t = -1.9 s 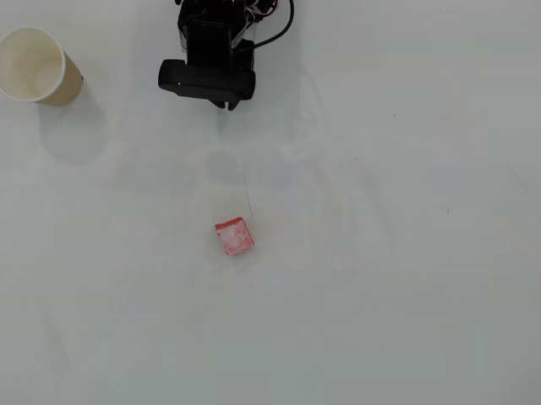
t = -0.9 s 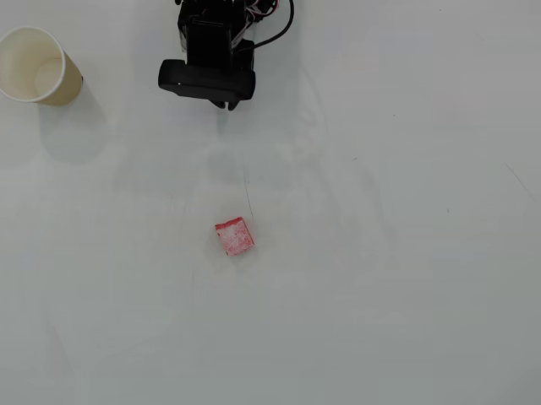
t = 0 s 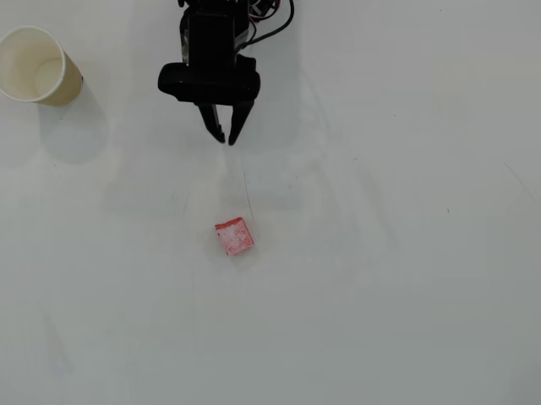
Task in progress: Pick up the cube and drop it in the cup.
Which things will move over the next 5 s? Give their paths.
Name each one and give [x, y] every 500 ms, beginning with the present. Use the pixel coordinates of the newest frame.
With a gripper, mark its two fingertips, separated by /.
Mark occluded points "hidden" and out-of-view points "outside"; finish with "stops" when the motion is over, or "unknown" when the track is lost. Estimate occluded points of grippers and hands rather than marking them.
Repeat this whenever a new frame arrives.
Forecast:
gripper: [228, 145]/[228, 145] [224, 165]/[224, 165] [224, 165]/[224, 165] [235, 165]/[235, 165] [241, 167]/[203, 168] [249, 164]/[212, 167] [262, 170]/[217, 177] [259, 192]/[214, 198] [261, 211]/[217, 216] [262, 216]/[204, 223] [258, 230]/[200, 235]

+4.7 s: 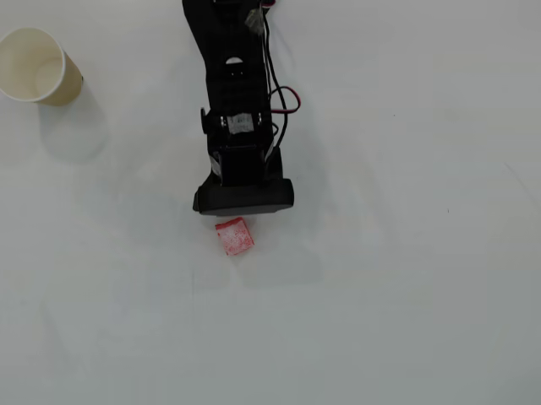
red cube: [234, 236] [234, 236] [234, 236] [235, 237] [238, 237] [239, 237] [239, 237] [241, 237] [241, 236] [240, 229] [225, 212]
gripper: [263, 219]/[205, 227] [259, 239]/[201, 245] [261, 247]/[203, 254] [256, 247]/[206, 251] [250, 240]/[229, 242] [253, 240]/[213, 243] [258, 252]/[211, 257] [260, 254]/[215, 258] [256, 253]/[238, 255] [254, 252]/[236, 253] [246, 229]/[227, 230]

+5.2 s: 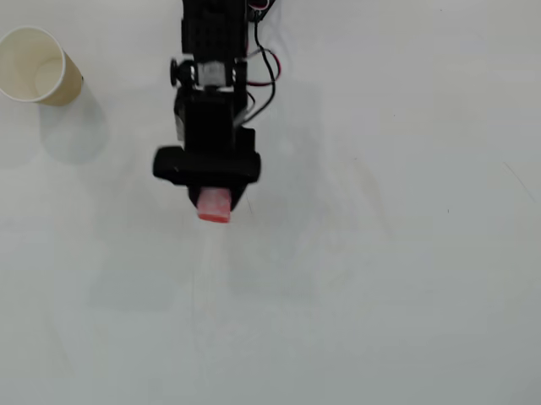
red cube: [215, 204] [175, 175] [130, 148] [77, 106] [31, 51] [22, 23] [36, 29] [37, 39] [38, 49] [35, 55] [26, 52]
gripper: [228, 222]/[209, 222] [189, 200]/[168, 197] [142, 177]/[122, 170] [73, 133]/[54, 118] [14, 71]/outside [6, 43]/outside [27, 50]/[17, 30] [36, 53]/[25, 34] [38, 69]/[26, 51] [29, 82]/[17, 64] [18, 82]/[6, 64]

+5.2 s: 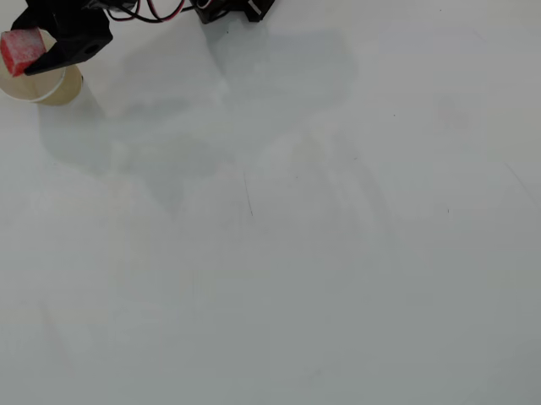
red cube: [23, 51] [21, 49] [19, 46] [42, 73] stops
gripper: [14, 76]/[2, 57] [10, 68]/outside [10, 69]/outside [16, 72]/outside [18, 72]/outside [20, 72]/outside [9, 70]/[9, 69] [48, 121]/[48, 121] [135, 164]/[135, 164] [177, 164]/[177, 164] [195, 155]/[195, 155]

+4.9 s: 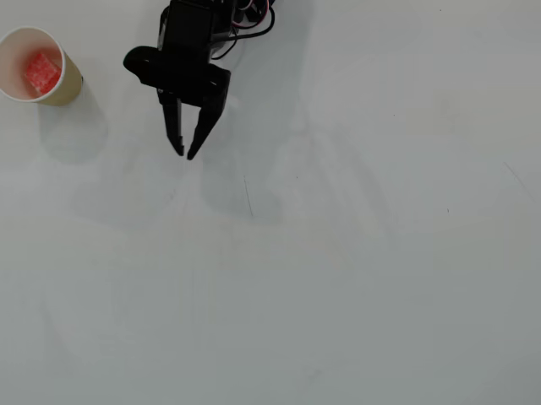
gripper: [187, 159]/[187, 159] [208, 132]/[208, 132] [211, 110]/[211, 110] [211, 110]/[211, 110] [211, 110]/[211, 110] [214, 110]/[214, 110] [223, 112]/[223, 112] stops

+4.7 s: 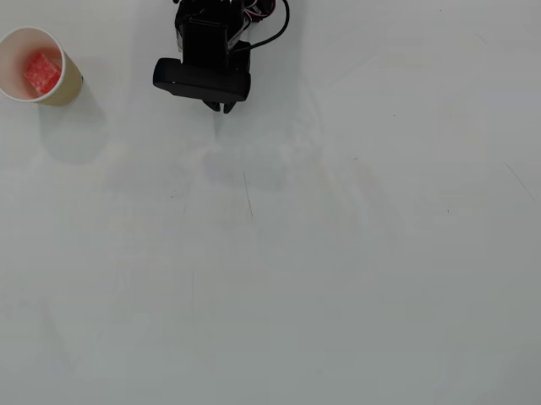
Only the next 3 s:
gripper: [223, 112]/[223, 112] [227, 112]/[227, 112] [227, 112]/[227, 112] [252, 109]/[252, 109] stops

